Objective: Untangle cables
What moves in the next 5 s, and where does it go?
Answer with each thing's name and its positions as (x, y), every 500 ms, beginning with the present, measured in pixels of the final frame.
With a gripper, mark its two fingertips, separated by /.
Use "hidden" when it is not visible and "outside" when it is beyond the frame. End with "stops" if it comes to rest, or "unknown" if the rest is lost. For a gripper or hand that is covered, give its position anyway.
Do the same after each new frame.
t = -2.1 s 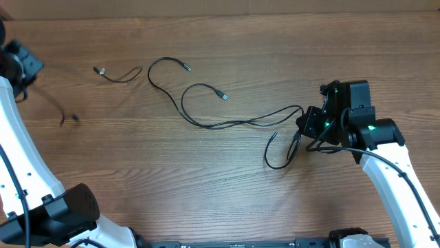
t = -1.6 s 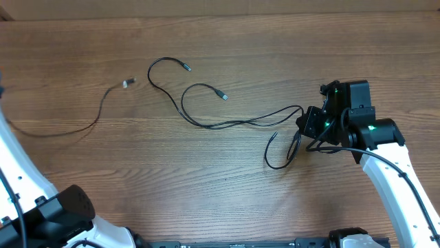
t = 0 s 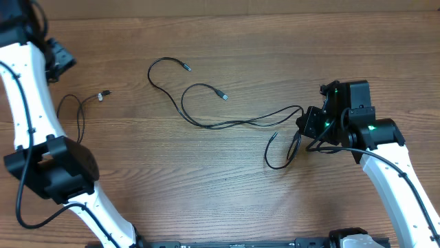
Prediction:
black USB cable: (244, 121) (244, 121) (244, 121) (244, 121) (244, 121) (235, 106) (217, 76) (198, 45) (168, 41) (125, 66) (77, 97)
thick black cable with silver plug: (232, 121) (234, 121) (237, 122) (239, 122) (239, 122) (238, 121) (238, 118) (238, 115) stops
robot's left gripper: (51, 82)/(69, 67) (154, 64)/(180, 55) (214, 87)/(242, 86) (234, 96)/(263, 99) (262, 97)/(292, 104) (281, 117)/(307, 126) (289, 122)/(289, 122) (231, 22)/(231, 22) outside (71, 20)/(71, 20) outside
robot's right gripper: (299, 123)/(299, 123) (299, 122)/(300, 123) (302, 126)/(313, 130) (339, 127)/(353, 140) (351, 132)/(367, 150) stops

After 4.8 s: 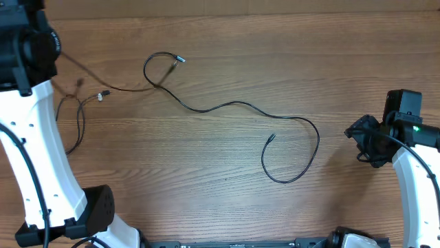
black USB cable: (102, 79) (49, 118) (49, 129) (57, 135) (58, 134) (55, 131) stops
robot's left gripper: outside outside outside outside (15, 113)/(15, 111) (45, 96)/(58, 78) (114, 73)/(141, 57) (192, 67)/(226, 72) (228, 75)/(254, 92) (229, 93)/(252, 108) (231, 95)/(254, 110)

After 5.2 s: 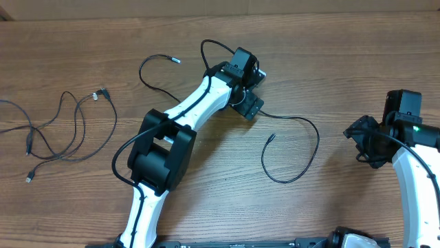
thick black cable with silver plug: (236, 114) (236, 114) (237, 114) (226, 93) (207, 57) (124, 72) (78, 83) (63, 93) (58, 121) (69, 111) (80, 101)
robot's left gripper: (233, 95)/(255, 111) (234, 95)/(255, 110) (237, 103)/(248, 111) (241, 106)/(241, 106) (197, 47)/(197, 47) (91, 35)/(91, 35) (43, 43)/(43, 43) (8, 51)/(8, 51) outside outside/(10, 61) (20, 89)/(39, 60)

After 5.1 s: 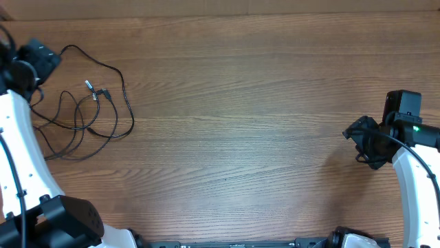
robot's left gripper: (32, 85)/(54, 56) (117, 82)/(153, 73) (131, 121)/(168, 115) (123, 134)/(161, 128) (111, 140)/(152, 135) (101, 160)/(145, 155) (102, 168)/(145, 164) stops
robot's right gripper: (347, 134)/(364, 153) (305, 118)/(328, 130) (280, 130)/(311, 134) (295, 119)/(326, 127) (310, 115)/(344, 122) (323, 127)/(361, 132) (321, 126)/(358, 132) (324, 119)/(362, 126) (328, 127)/(366, 129) (318, 133)/(354, 126) (315, 136)/(351, 131)

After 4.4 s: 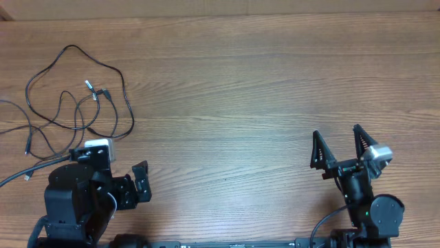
robot's left gripper: (103, 169)/(146, 164) (103, 169)/(146, 164) (103, 169)/(146, 164) (103, 169)/(146, 164) (103, 169)/(146, 164) (104, 170)/(144, 165) (113, 153)/(150, 150) (114, 138)/(154, 139) (125, 144)/(163, 148) stops
robot's right gripper: (317, 132)/(354, 126) (318, 135)/(355, 129) (311, 140)/(346, 137) stops

